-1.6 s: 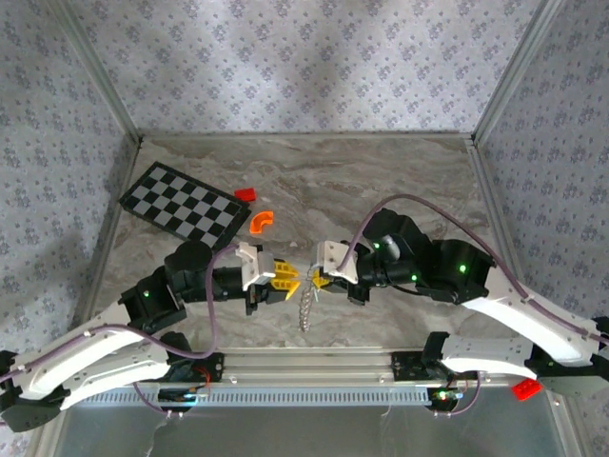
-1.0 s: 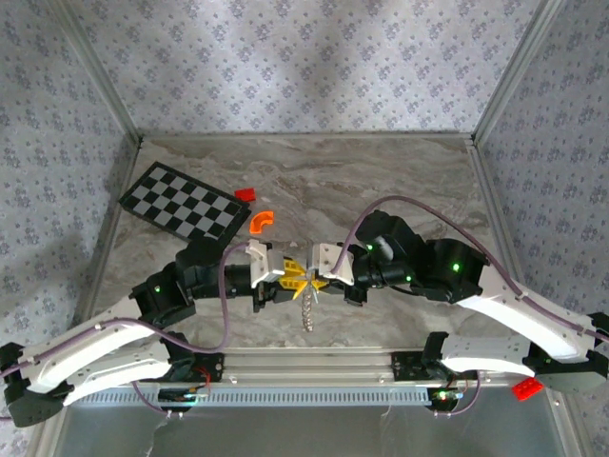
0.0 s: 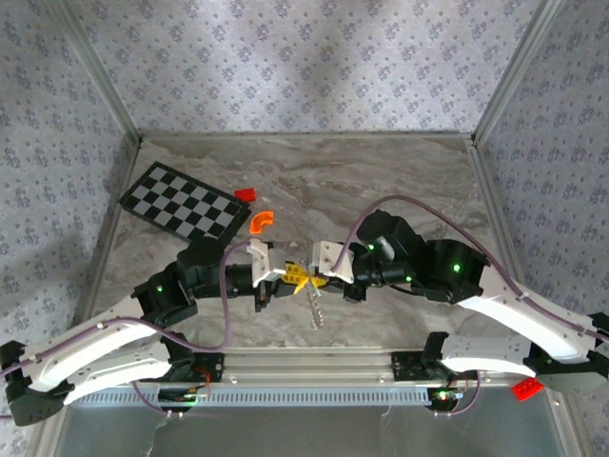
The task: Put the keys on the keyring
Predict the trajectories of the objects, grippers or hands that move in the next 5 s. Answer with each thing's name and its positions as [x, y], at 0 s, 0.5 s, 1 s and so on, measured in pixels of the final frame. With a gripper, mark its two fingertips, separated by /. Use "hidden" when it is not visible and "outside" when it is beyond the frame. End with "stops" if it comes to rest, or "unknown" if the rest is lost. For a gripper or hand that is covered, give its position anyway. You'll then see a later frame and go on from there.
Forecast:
robot's left gripper: [307, 275]/[307, 275] [303, 275]/[303, 275] [300, 278]/[300, 278] [301, 273]/[301, 273] [303, 270]/[303, 270] [300, 269]/[301, 273] [296, 266]/[298, 278] [301, 273]/[303, 284] stops

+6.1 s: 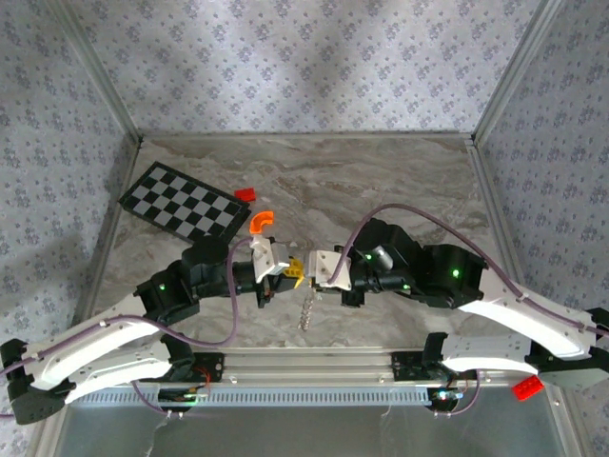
metal ring disc with small keyrings: [309, 301] [286, 319] [276, 326] [276, 326] [275, 326] [275, 326] [275, 327] [277, 328] [278, 329] [281, 329] [291, 326]
key with pale green tag: [318, 296] [272, 302] [254, 304] [253, 302] [253, 301] hidden hidden hidden hidden [255, 304] [261, 304]
robot's left gripper: [306, 270]/[306, 270] [300, 266]/[300, 266] [279, 255]/[279, 255] [247, 254]/[247, 254] [234, 250]/[234, 250] [229, 251]/[230, 251] [226, 251]/[228, 252] [227, 252]/[229, 252] [227, 252]/[229, 252] [228, 252]/[230, 252] [233, 253]/[235, 253]
robot's right gripper: [312, 280]/[312, 280] [311, 275]/[311, 274] [313, 277]/[317, 259] [289, 276]/[298, 261] [257, 289]/[264, 279] [256, 301]/[262, 292] [256, 308]/[261, 300] [256, 307]/[261, 301] [259, 306]/[261, 303] [266, 303]/[266, 303] [278, 293]/[278, 293]

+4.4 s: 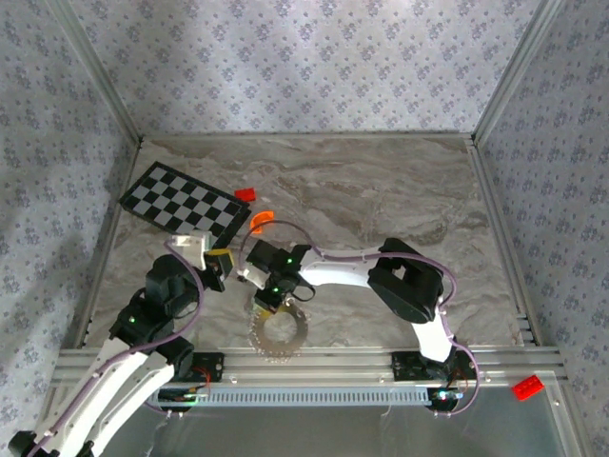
metal ring disc with small keyrings: [279, 329] [290, 326] [293, 326] [296, 326] [299, 326] [299, 326] [299, 327] [300, 327] stops
key with pale green tag: [254, 305] [261, 304] [262, 303] [263, 302] [265, 302] hidden hidden hidden hidden [277, 298] [278, 298]
robot's left gripper: [227, 252]/[229, 252] [232, 252]/[234, 253] [234, 251]/[236, 252] [232, 250]/[234, 251] [230, 250]/[233, 251] [222, 249]/[225, 250] [215, 249]/[218, 249] [214, 248]/[217, 249] [217, 249]/[220, 249] [224, 250]/[227, 251] [224, 250]/[227, 251]
robot's right gripper: [262, 303]/[263, 303] [276, 295]/[276, 295] [288, 291]/[289, 291] [277, 294]/[283, 283] [271, 297]/[276, 288] [266, 311]/[272, 296] [268, 307]/[272, 296] [272, 300]/[273, 297] [284, 292]/[284, 292] [288, 289]/[293, 283] [289, 301]/[292, 297]

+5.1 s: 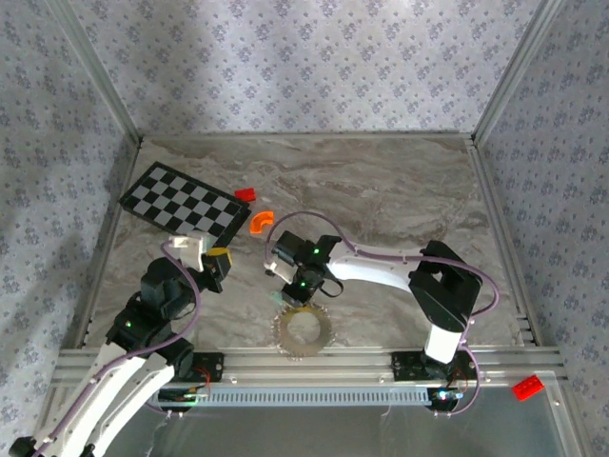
metal ring disc with small keyrings: [304, 329] [304, 329] [304, 329] [304, 329] [298, 312] [289, 288] [294, 301] [301, 311] [307, 311] [312, 303] [315, 292]
key with pale green tag: [278, 298] hidden hidden hidden hidden [304, 292] [298, 300] [301, 305] [306, 305] [310, 300] [310, 291]
robot's left gripper: [225, 251]/[228, 251] [225, 251]/[228, 251] [225, 251]/[228, 251] [225, 251]/[228, 251] [226, 251]/[229, 251] [244, 250]/[248, 253] [268, 269]/[271, 276] [289, 297]/[290, 309] [298, 296]/[299, 310] [297, 295]/[298, 310] [295, 279]/[301, 299]
robot's right gripper: [291, 301]/[294, 297] [286, 307]/[289, 301] [287, 307]/[289, 304] [288, 307]/[290, 304] [298, 303]/[298, 303] [301, 284]/[301, 284] [305, 281]/[305, 281] [308, 289]/[308, 289] [309, 290]/[309, 290] [312, 284]/[312, 284] [315, 271]/[315, 271]

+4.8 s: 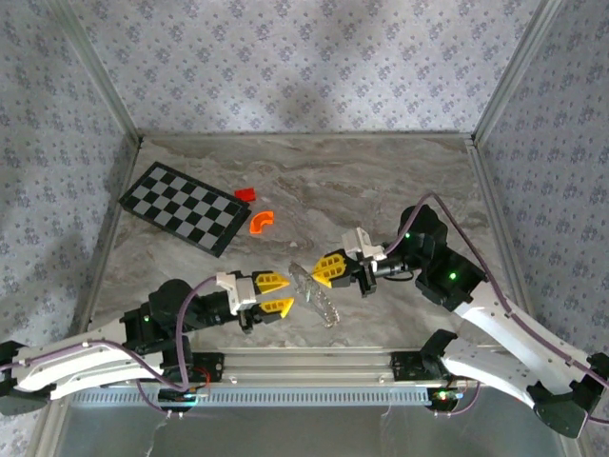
metal ring disc with small keyrings: [314, 294] [316, 288] [314, 281] [315, 279] [317, 281] [318, 284] [313, 288] [310, 295] [308, 301] [314, 305] [313, 312]
key with pale green tag: [309, 294] [310, 287] [309, 280] [311, 277] [312, 276] [312, 275] [312, 278] [311, 282] [310, 287] [313, 292] [314, 299]
robot's left gripper: [291, 282]/[295, 298] [299, 274]/[306, 297] [302, 267]/[311, 288] [304, 264]/[312, 279] [307, 263]/[312, 272] [302, 264]/[302, 264] [298, 265]/[298, 265] [304, 264]/[304, 264] [305, 275]/[305, 276] [307, 284]/[307, 285] [308, 286]/[308, 287]
robot's right gripper: [314, 275]/[314, 274] [315, 267]/[315, 267] [315, 262]/[315, 262] [315, 258]/[315, 258] [315, 256]/[315, 256] [317, 257]/[317, 257] [319, 263]/[319, 263] [329, 274]/[330, 257] [332, 282]/[332, 267] [323, 292]/[323, 279] [316, 295]/[316, 283]

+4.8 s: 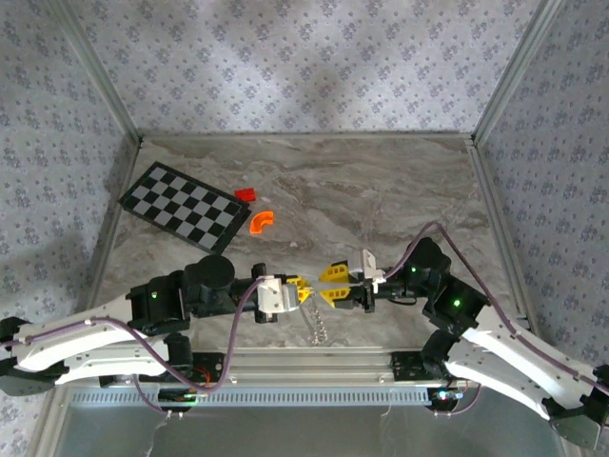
metal ring disc with small keyrings: [313, 312] [314, 311] [314, 309] [317, 308] [316, 307] [314, 307] [315, 300] [314, 298] [313, 306] [317, 310] [319, 310]
key with pale green tag: [313, 298] [315, 300] [313, 298] [315, 298] [315, 296] [315, 294] [320, 291] [324, 291] [325, 295] stops
robot's left gripper: [308, 286]/[308, 286] [307, 287]/[307, 287] [307, 286]/[307, 287] [306, 286]/[306, 286] [307, 286]/[307, 286] [306, 272]/[308, 279] [309, 251]/[314, 271] [291, 271]/[294, 288] [306, 284]/[307, 299] [311, 283]/[312, 290] [312, 288]/[312, 288]
robot's right gripper: [320, 293]/[320, 280] [313, 294]/[313, 288] [312, 291]/[312, 291] [314, 293]/[314, 289] [313, 292]/[313, 291] [313, 288]/[313, 288] [313, 288]/[313, 287] [322, 286]/[322, 285] [320, 290]/[320, 289] stops

